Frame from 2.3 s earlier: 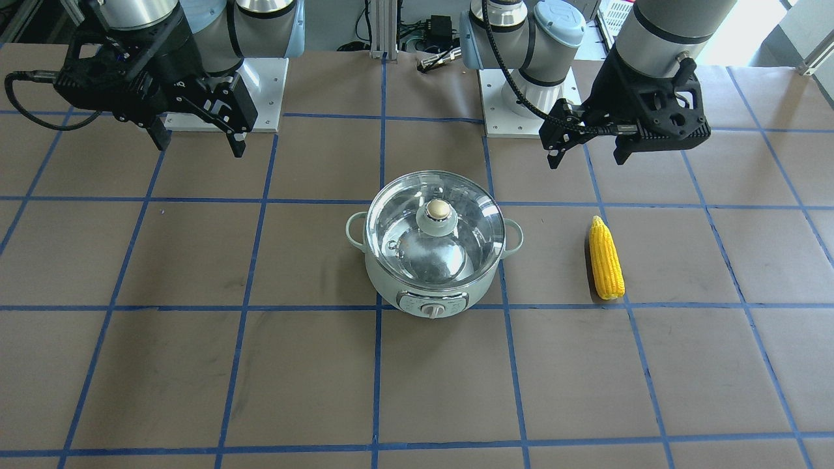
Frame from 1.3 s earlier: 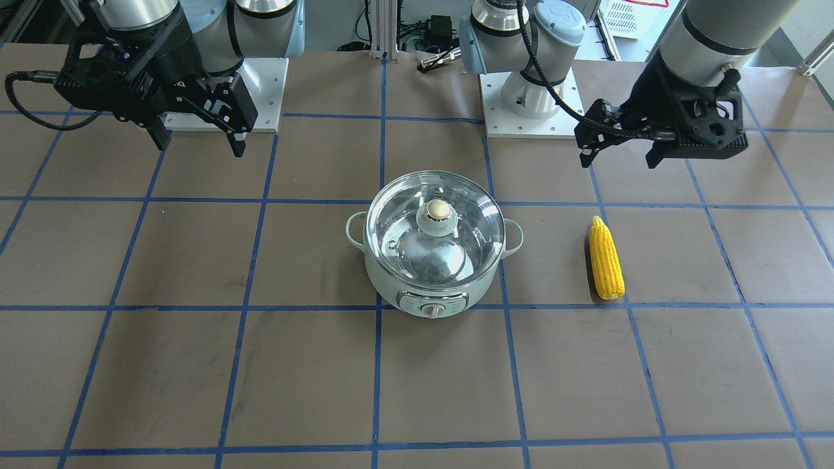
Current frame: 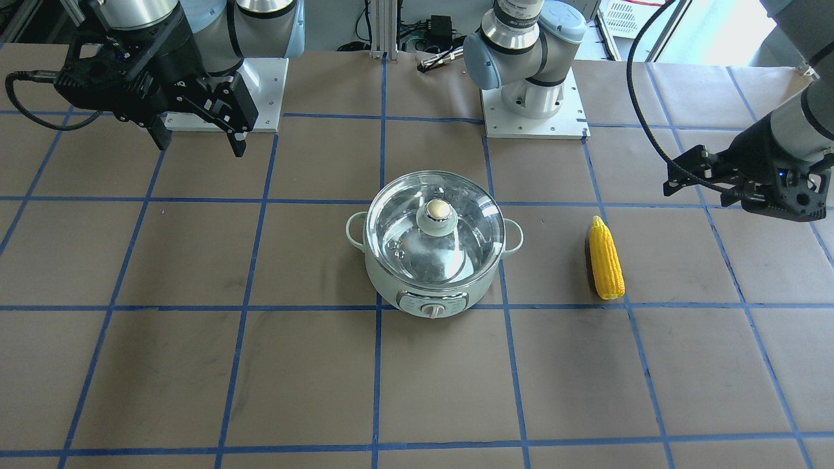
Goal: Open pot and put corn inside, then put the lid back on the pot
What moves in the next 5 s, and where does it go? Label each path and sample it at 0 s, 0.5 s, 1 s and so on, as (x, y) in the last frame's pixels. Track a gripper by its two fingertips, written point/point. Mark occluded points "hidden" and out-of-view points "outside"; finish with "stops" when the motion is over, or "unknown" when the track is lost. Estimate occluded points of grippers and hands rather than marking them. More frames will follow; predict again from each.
yellow corn cob: (606, 259) (606, 259) (606, 259) (606, 259) (606, 259) (606, 259) (606, 259) (606, 259) (623, 243) (642, 226) (652, 213)
robot's left gripper: (719, 200)/(666, 191) (693, 231)/(646, 221) (671, 243)/(628, 234) (654, 253)/(615, 244) (641, 264)/(604, 255) (632, 271)/(597, 262) (626, 276)/(592, 268) (617, 274)/(591, 268) (619, 258)/(601, 256) (646, 236)/(629, 235) (664, 227)/(644, 227)
robot's right gripper: (238, 154)/(167, 146) (237, 154)/(167, 147) (238, 154)/(168, 146) (238, 154)/(168, 146) (262, 167)/(193, 162) (416, 231)/(356, 226) (463, 243)/(408, 237) (462, 235)/(408, 231) (452, 228)/(407, 223) (452, 226)/(412, 222) (450, 225)/(414, 221)

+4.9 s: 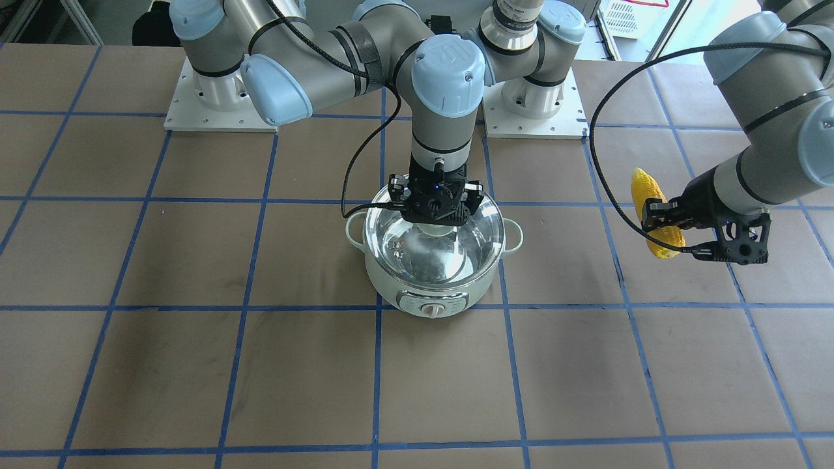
yellow corn cob: (655, 214) (644, 211) (632, 209) (611, 205) (569, 198) (527, 191) (495, 202) (463, 216) (438, 227) (438, 231) (437, 237)
glass pot lid with knob: (434, 228) (432, 228) (430, 229) (404, 219) (327, 188) (250, 157) (239, 149) (236, 144) stops
robot's left gripper: (662, 228)/(643, 228) (653, 224)/(633, 223) (633, 221)/(612, 221) (631, 221)/(611, 220) (617, 218)/(596, 218) (538, 205)/(517, 205) (476, 202)/(456, 201) (455, 226)/(435, 225) (450, 237)/(431, 236) (450, 241)/(430, 240) (468, 238)/(420, 237)
robot's right gripper: (451, 225)/(413, 221) (447, 224)/(416, 221) (446, 223)/(418, 220) (433, 217)/(404, 214) (353, 196)/(319, 193) (254, 139)/(217, 136) (245, 127)/(208, 125) stops

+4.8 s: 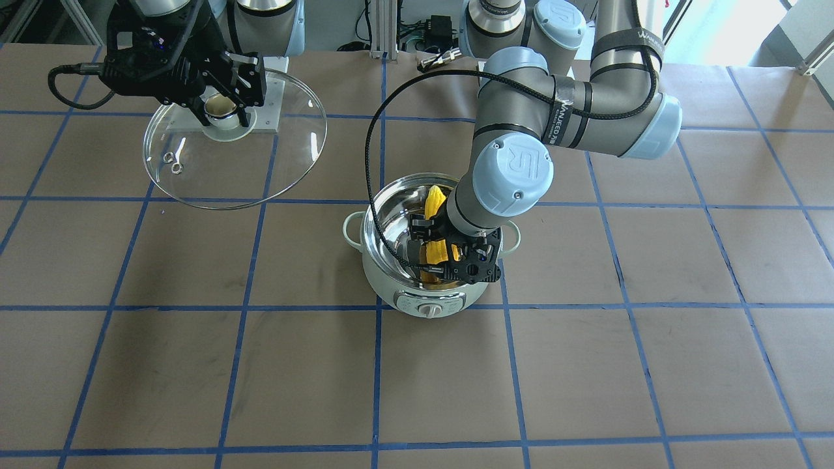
glass pot lid with knob: (235, 139) (235, 139) (235, 139) (293, 166) (366, 199) (430, 228) stops
robot's left gripper: (456, 243)/(425, 242) (482, 233)/(431, 233) (528, 220)/(473, 218) (593, 199)/(534, 199) (633, 190)/(571, 186) (641, 183)/(578, 178) stops
robot's right gripper: (246, 124)/(210, 123) (247, 124)/(210, 123) (247, 124)/(210, 123) (269, 135)/(232, 134) (394, 188)/(362, 186) (445, 220)/(415, 218) stops

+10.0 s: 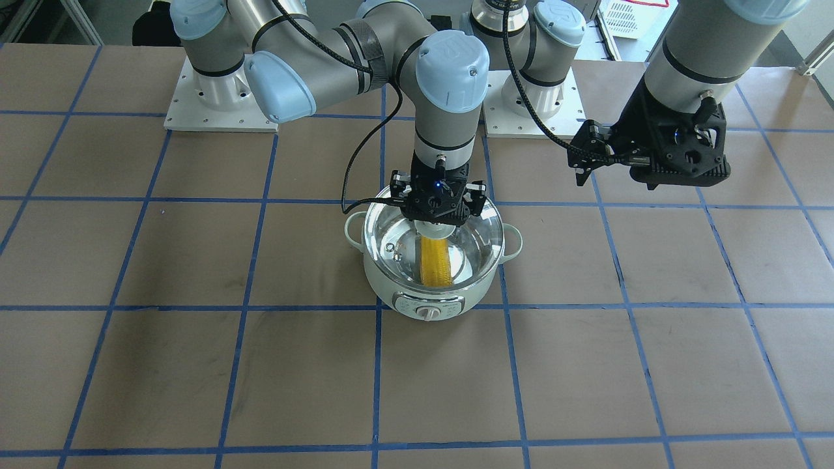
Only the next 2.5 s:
robot's right gripper: (457, 226)/(410, 219) (428, 203)/(371, 196) (308, 165)/(243, 158) (270, 154)/(203, 149) stops

